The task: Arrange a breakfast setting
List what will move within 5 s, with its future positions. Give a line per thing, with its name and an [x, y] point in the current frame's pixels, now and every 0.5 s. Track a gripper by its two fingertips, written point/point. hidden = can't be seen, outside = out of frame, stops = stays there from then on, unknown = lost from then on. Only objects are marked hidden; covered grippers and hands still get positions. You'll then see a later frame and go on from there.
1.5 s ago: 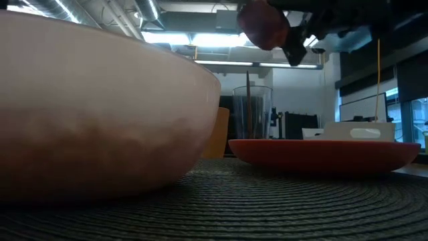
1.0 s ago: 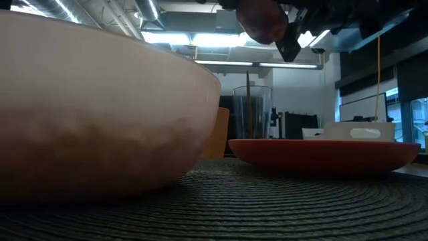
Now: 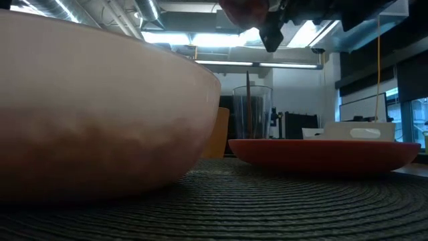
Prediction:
red apple: [244, 5] [232, 12] [221, 19] [218, 33] [253, 76] [265, 94] [272, 113] [272, 128] [272, 132] stops
robot's left gripper: [260, 3]/outside [249, 9]/outside [246, 15]/[231, 5] [225, 27]/[201, 27] [264, 72]/[243, 77] [276, 92]/[251, 96] [281, 105]/[257, 112] [282, 126]/[259, 134] [284, 127]/[254, 137] [288, 125]/[261, 134] [287, 126]/[262, 133]
robot's right gripper: outside/[237, 15] outside/[237, 13] outside/[234, 22] [258, 7]/[251, 36] [307, 11]/[300, 37] [325, 8]/[314, 34] [329, 3]/[319, 30] outside/[322, 29] [334, 2]/[323, 30] stops

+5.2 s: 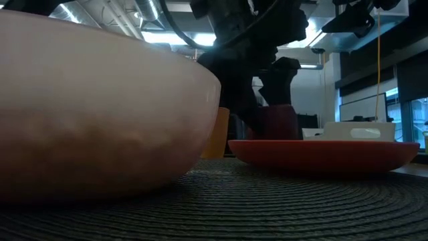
robot's left gripper: [288, 125]/[263, 133] [291, 124]/[268, 131] [297, 120]/[273, 130] [305, 109]/[277, 126] [292, 58]/[280, 83] [233, 30]/[240, 40] outside outside outside outside outside
robot's right gripper: [335, 3]/[323, 31] [334, 4]/[323, 31] [334, 4]/[323, 31] [332, 6]/[322, 32] [330, 3]/[320, 29] [319, 8]/[315, 27] [272, 10]/[269, 28] [239, 43]/[241, 58] [237, 46]/[238, 54] [242, 66]/[244, 70] [244, 72]/[246, 76]

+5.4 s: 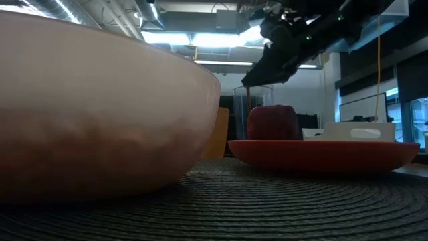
red apple: [273, 131] [273, 131] [273, 131] [272, 131] [272, 131] [272, 131] [272, 131] [272, 131] [272, 131] [275, 132] [282, 131]
gold spoon: [249, 110] [249, 109] [248, 107] [243, 86] [240, 34] [240, 4] [272, 34] [286, 68] [280, 98] [264, 121] [283, 164]
robot's right gripper: [243, 83]/[244, 86] [239, 78]/[239, 79] [237, 76]/[238, 76] [232, 52]/[232, 52] outside outside outside outside outside [238, 75]/[234, 72] [255, 197]/[245, 188]

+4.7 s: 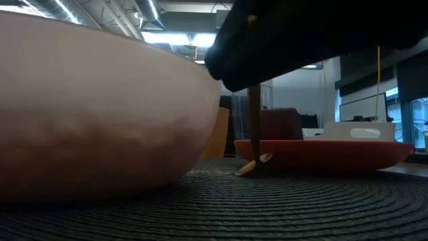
red apple: [278, 132] [285, 131] [285, 131] [285, 131] [285, 131] [285, 131] [302, 131] stops
gold spoon: [254, 127] [302, 189] [307, 190] [309, 191] [309, 191] [309, 191] [310, 193] [312, 192] [310, 191] [306, 191] [303, 191]
red-orange plate: [324, 155] [333, 155] [333, 155] [333, 155] [333, 155] [333, 155] [354, 156] stops
pale pink cereal bowl: [77, 108] [78, 108] [78, 108] [78, 108] [78, 108] [78, 108] [92, 114] [98, 116] [101, 116] stops
dark round woven placemat: [214, 191] [215, 191] [215, 191] [215, 191] [215, 191] [215, 191] [226, 191] stops
robot's left gripper: outside outside outside outside [149, 62]/[124, 18] [151, 136]/[125, 107] [164, 181]/[131, 182] [168, 180]/[136, 184] [163, 183]/[130, 187] stops
robot's right gripper: [233, 88]/[226, 83] [287, 238]/[273, 226] [326, 186]/[199, 104] outside [329, 10]/[329, 13] [313, 31]/[313, 35] [313, 35]/[315, 39] [382, 52]/[382, 55] [366, 153]/[366, 154] [368, 177]/[368, 177] [305, 171]/[306, 171]

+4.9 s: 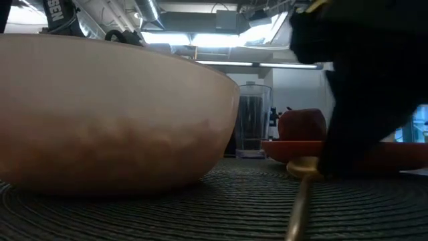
gold spoon: [303, 191] [304, 191] [304, 192] [305, 193] [309, 191] [320, 182] [331, 173] [337, 172] [336, 179] stops
robot's left gripper: [163, 183]/[130, 187] [163, 183]/[129, 187] [163, 183]/[130, 187] [163, 183]/[131, 186] [164, 182]/[131, 186] [164, 182]/[132, 187] [165, 181]/[134, 185] [165, 181]/[135, 185] [165, 181]/[135, 185] [166, 181]/[135, 184] [167, 180]/[138, 183]
robot's right gripper: [318, 172]/[319, 172] [292, 167]/[293, 167] [301, 171]/[302, 171] [297, 173]/[298, 173] [266, 165]/[267, 165] [262, 143]/[263, 143] [279, 165]/[279, 165] [270, 169]/[271, 169] [284, 151]/[284, 151] [378, 178]/[378, 178] [389, 191]/[389, 190]

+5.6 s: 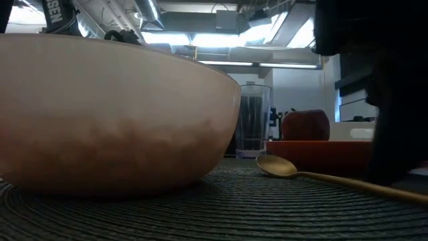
gold spoon: [338, 181] [323, 191] [310, 194] [305, 194] [291, 193] [275, 191] [259, 190] [256, 190] stops
pale pink cereal bowl: [106, 115] [79, 115] [74, 115] stops
dark round woven placemat: [229, 191] [224, 191] [223, 191] [223, 191] [223, 191] [223, 191] [223, 191] [222, 191] stops
robot's left gripper: [168, 179]/[141, 181] [168, 179]/[142, 180] [168, 179]/[142, 180] [168, 179]/[142, 180] [168, 179]/[142, 180] [168, 179]/[142, 180] [168, 179]/[142, 180] [169, 179]/[144, 179] [183, 138]/[166, 125] [183, 117]/[168, 101] [173, 130]/[157, 116]
robot's right gripper: [369, 187]/[369, 187] [315, 205]/[315, 205] [302, 192]/[302, 192] [299, 190]/[299, 190] [279, 184]/[279, 184] [274, 181]/[275, 181] [248, 173]/[249, 173] [239, 109]/[239, 109] [313, 74]/[314, 74] [318, 47]/[319, 47] [357, 108]/[358, 108]

